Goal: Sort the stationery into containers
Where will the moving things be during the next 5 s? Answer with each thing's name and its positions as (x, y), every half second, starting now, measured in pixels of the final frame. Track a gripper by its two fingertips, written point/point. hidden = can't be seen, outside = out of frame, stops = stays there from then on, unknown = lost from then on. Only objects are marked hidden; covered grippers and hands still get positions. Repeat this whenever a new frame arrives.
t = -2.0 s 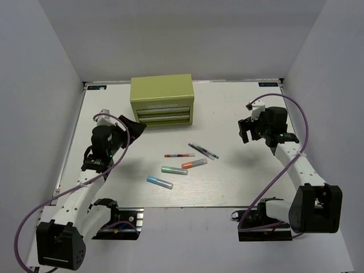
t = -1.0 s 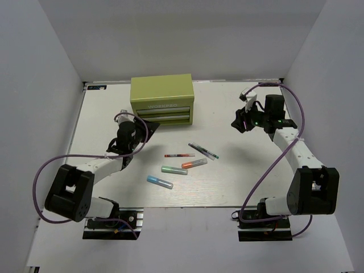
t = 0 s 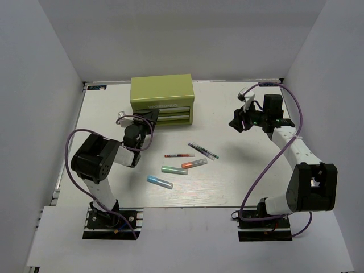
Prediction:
robot's left gripper: (156, 116)/(158, 110) (157, 115)/(158, 109) (159, 113)/(158, 108) (160, 109)/(160, 108) (160, 114)/(159, 112) (159, 118)/(159, 116) (159, 121)/(159, 119) (159, 120)/(159, 118) (157, 139)/(157, 138) (161, 139)/(161, 137) (163, 126)/(163, 125)
robot's right gripper: (229, 123)/(235, 118) (229, 123)/(236, 117) (226, 119)/(231, 111) (207, 109)/(210, 97) (185, 108)/(187, 91) (172, 94)/(172, 85) (173, 103)/(173, 88) (175, 109)/(175, 95) (172, 103)/(173, 90) (173, 106)/(175, 91) (177, 116)/(176, 101)

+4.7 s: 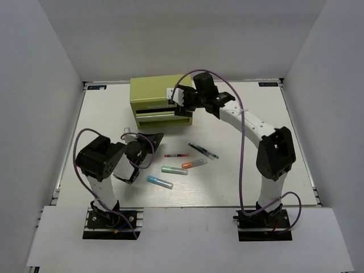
robot's left gripper: (162, 135)/(163, 133) (161, 124)/(162, 123) (155, 121)/(162, 117) (142, 103)/(150, 99) (141, 99)/(148, 93) (143, 97)/(151, 89) (144, 96)/(152, 88) (143, 98)/(152, 89) (134, 108)/(147, 98) (135, 138)/(148, 128) (137, 150)/(149, 140)
robot's right gripper: (176, 111)/(177, 96) (178, 121)/(176, 107) (179, 120)/(178, 106) (178, 121)/(177, 111) (177, 118)/(177, 114) (178, 120)/(177, 116) (179, 127)/(177, 118) (181, 127)/(180, 112) (194, 127)/(198, 113) (204, 149)/(205, 145) (200, 149)/(202, 146)

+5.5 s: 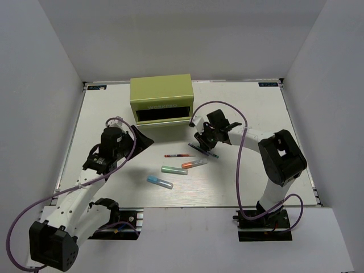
green pen: (206, 150) (207, 149) (206, 146) (196, 125) (171, 111) hidden hidden hidden hidden hidden hidden
red pen: (180, 155) (180, 155) (180, 155) (180, 155) (180, 155) (180, 155) (180, 155) (180, 155) (180, 155) (180, 155) (180, 142)
robot's left gripper: (141, 149)/(153, 141) (146, 142)/(159, 137) (149, 143)/(162, 143) (153, 145)/(164, 147) (152, 141)/(162, 146) (155, 141)/(165, 146) (170, 142)/(175, 146) (177, 150)/(183, 157) (175, 150)/(181, 157) (179, 154)/(179, 155) (181, 141)/(181, 142)
robot's right gripper: (201, 147)/(204, 144) (203, 150)/(205, 146) (206, 151)/(206, 151) (194, 119)/(194, 119) (168, 112)/(168, 112) (167, 115)/(167, 109) (191, 111)/(191, 111) (212, 131)/(214, 126) (214, 135)/(216, 129) (213, 136)/(217, 129) (214, 140)/(217, 134)

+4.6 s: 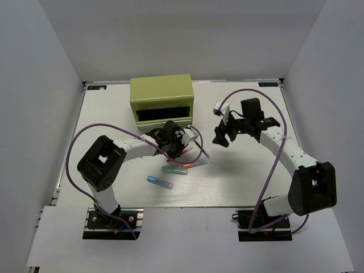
red pen: (180, 155) (180, 138) hidden hidden hidden hidden hidden hidden hidden hidden hidden
purple pen: (204, 151) (204, 151) (204, 151) (204, 151) (204, 151) (204, 151) (204, 151) (204, 152) (200, 141) (180, 107) (170, 110)
robot's left gripper: (179, 154)/(179, 155) (181, 135)/(182, 136) (175, 115)/(176, 116) (165, 107)/(166, 108) (163, 103)/(168, 114) (151, 88)/(165, 104) (136, 120)/(155, 121) (136, 159)/(149, 145) (140, 171)/(151, 155) (142, 179)/(153, 162) (142, 181)/(152, 164)
robot's right gripper: (212, 141)/(218, 129) (215, 138)/(216, 136) (215, 138)/(216, 136) (212, 144)/(218, 131) (211, 146)/(217, 132) (204, 146)/(209, 136) (199, 150)/(205, 143) (201, 148)/(203, 146) (201, 145)/(201, 145) (174, 103)/(174, 103) (164, 109)/(164, 105)

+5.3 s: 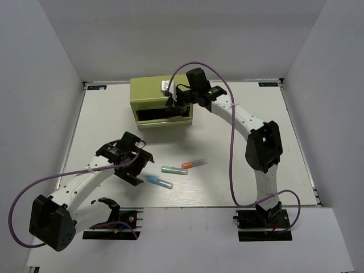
robot's left gripper: (142, 180)/(152, 163) (143, 182)/(153, 164) (143, 183)/(153, 165) (146, 175)/(155, 158) (151, 156)/(157, 142) (158, 138)/(161, 129) (158, 127)/(159, 118) (158, 124)/(158, 116) (158, 119)/(158, 113) (159, 117)/(159, 114) (159, 119)/(158, 117)
robot's right gripper: (165, 110)/(165, 106) (168, 131)/(168, 131) (165, 121)/(165, 121) (168, 114)/(168, 114) (172, 117)/(172, 116) (171, 101)/(176, 85) (170, 100)/(175, 85) (173, 102)/(177, 90) stops

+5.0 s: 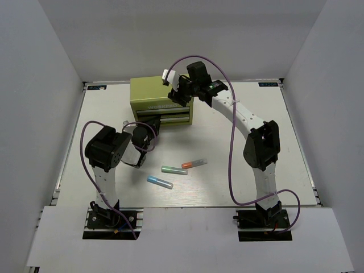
orange highlighter: (195, 164) (195, 164) (195, 164) (195, 164) (195, 164) (194, 164) (192, 158) (179, 133) (169, 120) (172, 118) (172, 118)
robot's left gripper: (159, 119)/(158, 116) (159, 127)/(159, 124) (156, 130)/(157, 120) (151, 134)/(157, 122) (136, 159)/(148, 148) (138, 172)/(150, 158) (145, 176)/(155, 160) (148, 155)/(157, 153) (145, 164)/(159, 157) (148, 176)/(159, 160) (145, 187)/(153, 170)
robot's right gripper: (173, 101)/(177, 90) (174, 101)/(177, 90) (174, 104)/(178, 89) (191, 126)/(192, 116) (198, 163)/(195, 153) (193, 168)/(191, 158) (192, 162)/(192, 158) (172, 123)/(171, 118) (168, 122)/(168, 118) (169, 120)/(170, 114) (187, 127)/(190, 120)

